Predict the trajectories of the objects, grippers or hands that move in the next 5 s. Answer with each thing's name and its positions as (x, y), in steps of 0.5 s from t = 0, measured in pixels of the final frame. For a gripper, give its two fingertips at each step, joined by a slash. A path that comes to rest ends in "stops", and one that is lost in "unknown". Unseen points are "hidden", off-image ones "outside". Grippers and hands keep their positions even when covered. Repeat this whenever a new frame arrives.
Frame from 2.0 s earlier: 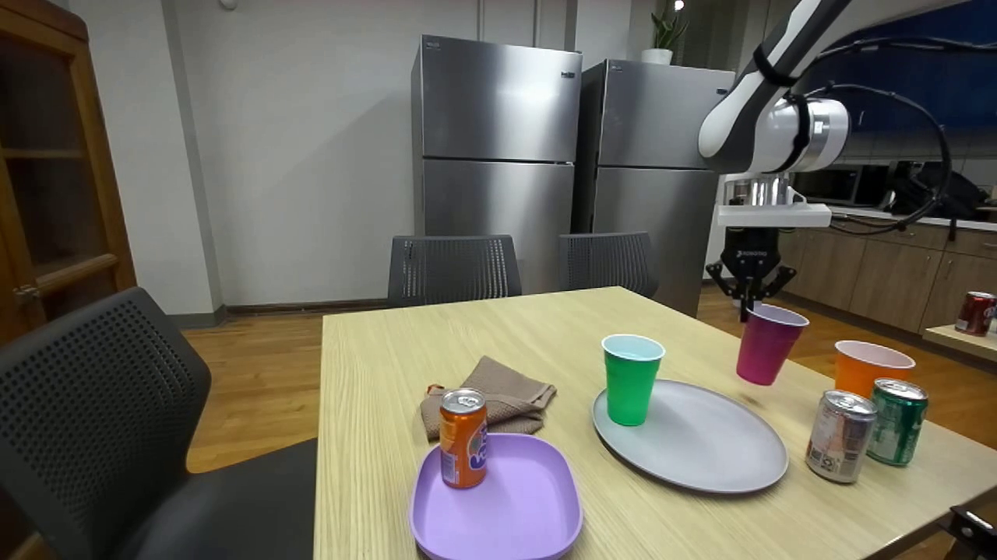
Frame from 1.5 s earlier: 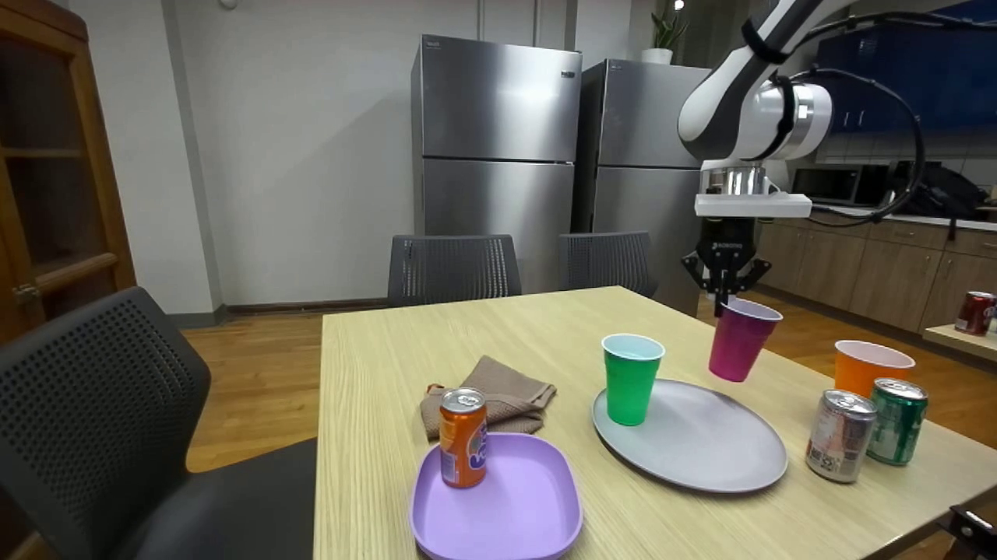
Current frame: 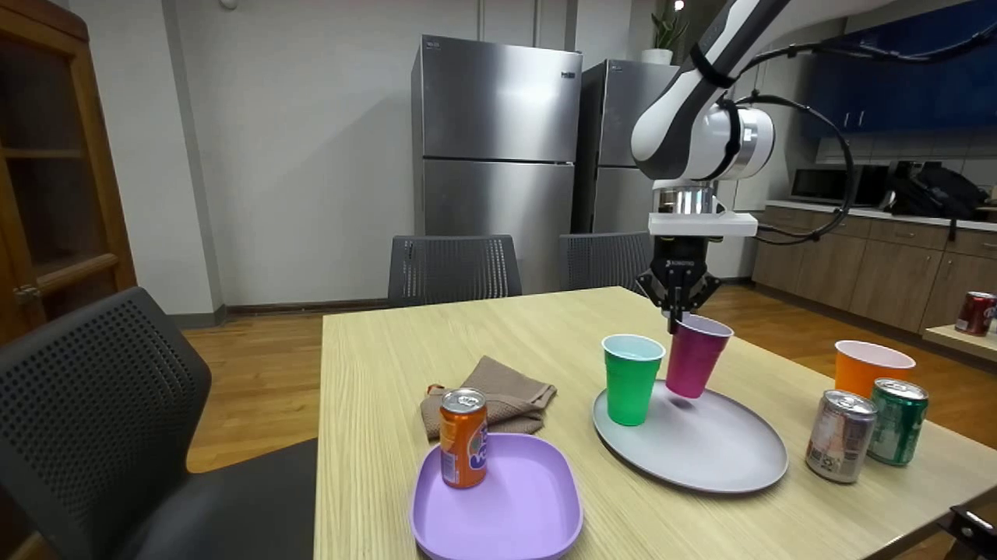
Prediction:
magenta plastic cup: (695, 355) (687, 359) (680, 364) stops
gripper: (677, 334)/(674, 334) (669, 337)/(666, 337) (674, 338)/(655, 338) (684, 323)/(637, 322) (688, 299)/(637, 294) (724, 287)/(673, 281) (767, 289)/(713, 284) (791, 293)/(735, 289) (791, 297)/(736, 293) (821, 310)/(763, 307) (853, 312)/(789, 308)

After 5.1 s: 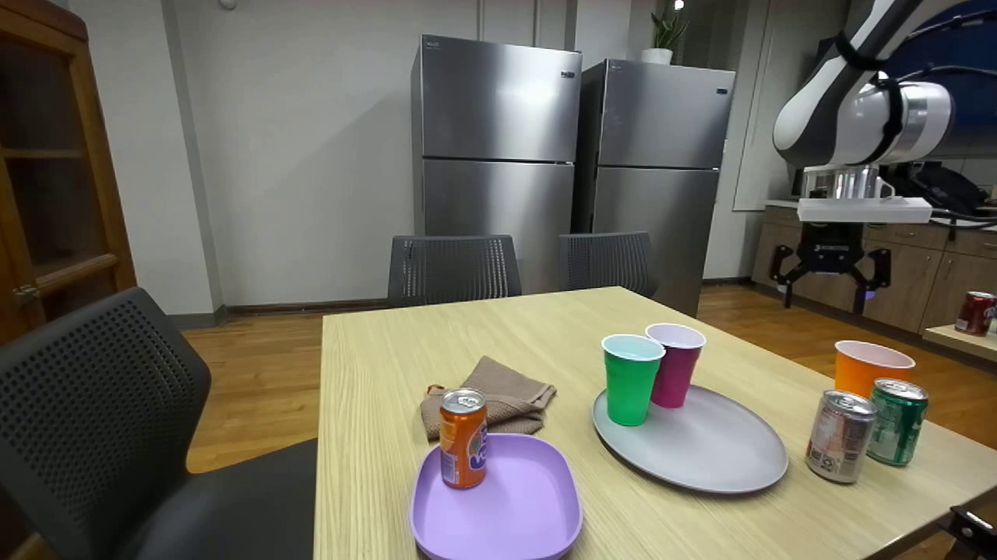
orange plastic cup: (866, 383) (866, 383) (866, 383) (866, 383) (866, 383) (866, 383) (863, 382) (858, 379) (858, 371) (851, 361) (834, 362)
gripper: (856, 313)/(791, 309) (862, 328)/(795, 320) (871, 337)/(802, 328) (876, 350)/(807, 340) (873, 359)/(804, 347) (867, 360)/(800, 349) (846, 363)/(810, 356) (833, 360)/(830, 359) (834, 351)/(831, 351) (829, 339)/(825, 339) (808, 340)/(805, 340)

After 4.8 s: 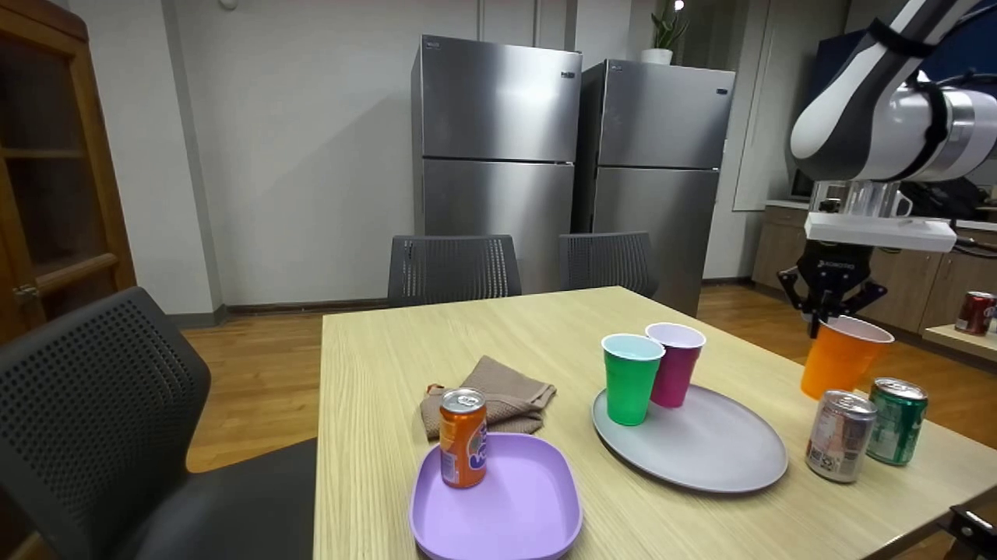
orange plastic cup: (841, 359) (822, 367) (801, 370) (785, 380) (763, 392) (743, 403) (731, 414) (725, 424) (721, 426) (716, 430) (704, 428)
gripper: (817, 338)/(814, 337) (796, 344)/(793, 343) (776, 347)/(773, 346) (760, 357)/(757, 356) (739, 370)/(736, 370) (719, 381)/(716, 381) (708, 393)/(705, 394) (704, 404)/(701, 405) (701, 405)/(698, 405) (701, 403)/(693, 405) (716, 395)/(678, 404)

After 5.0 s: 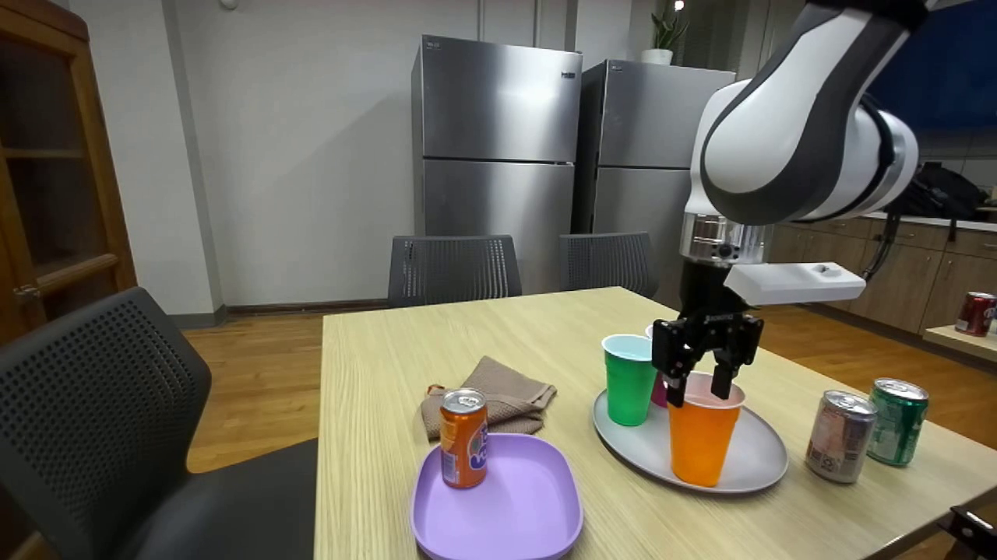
gripper: (716, 395)/(678, 404) (714, 372)/(662, 381) (708, 337)/(655, 338) (752, 313)/(696, 307) (809, 317)/(747, 308) (860, 327)/(792, 321) (889, 358)/(811, 351) (898, 386)/(814, 376) (915, 409)/(825, 397) (915, 422)/(825, 407) (897, 423)/(810, 405)

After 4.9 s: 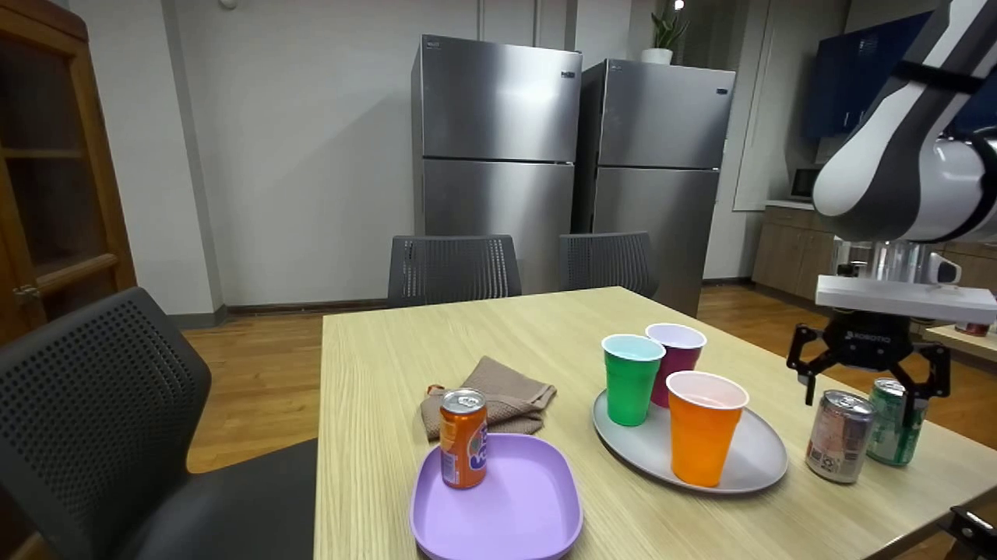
silver soda can: (841, 436) (844, 435) (846, 434) (821, 394) (797, 354) (770, 318) (730, 300) (694, 290) (664, 298) (636, 313) (613, 342)
gripper: (901, 422)/(814, 405) (878, 430)/(815, 417) (880, 427)/(822, 416) (877, 389)/(820, 380) (846, 346)/(793, 339) (801, 308)/(751, 302) (758, 283)/(711, 279) (722, 275)/(675, 272) (692, 278)/(644, 279) (664, 292)/(615, 296) (646, 323)/(596, 334)

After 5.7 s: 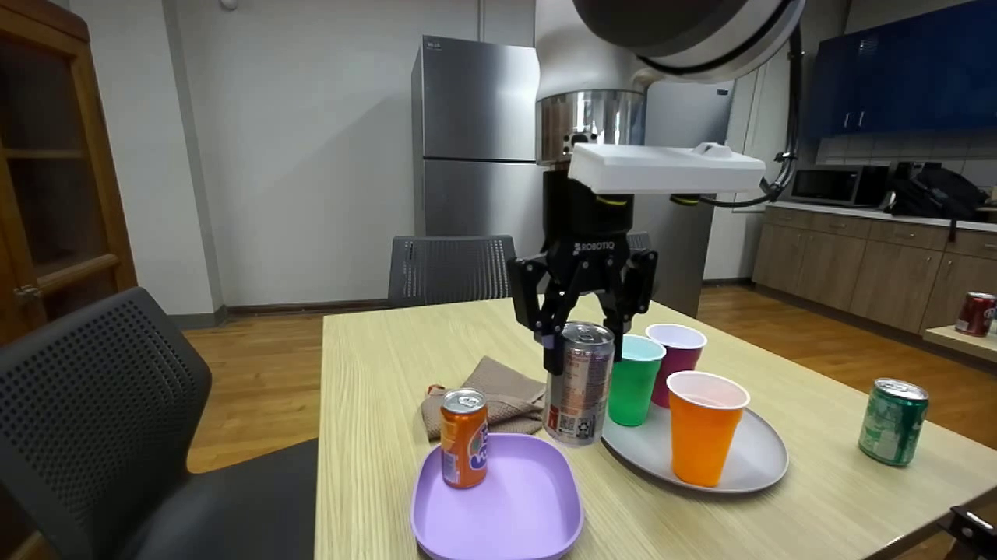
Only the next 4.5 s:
silver soda can: (580, 384) (552, 389) (545, 402) (546, 414) (542, 422) (534, 427) (528, 430) stops
gripper: (607, 357)/(557, 370) (578, 364)/(530, 375) (571, 380)/(525, 391) (572, 394)/(528, 404) (566, 401)/(523, 411) (557, 408)/(515, 417) (551, 409)/(509, 418) (547, 411)/(506, 420) (554, 396)/(493, 408) (551, 372)/(489, 382)

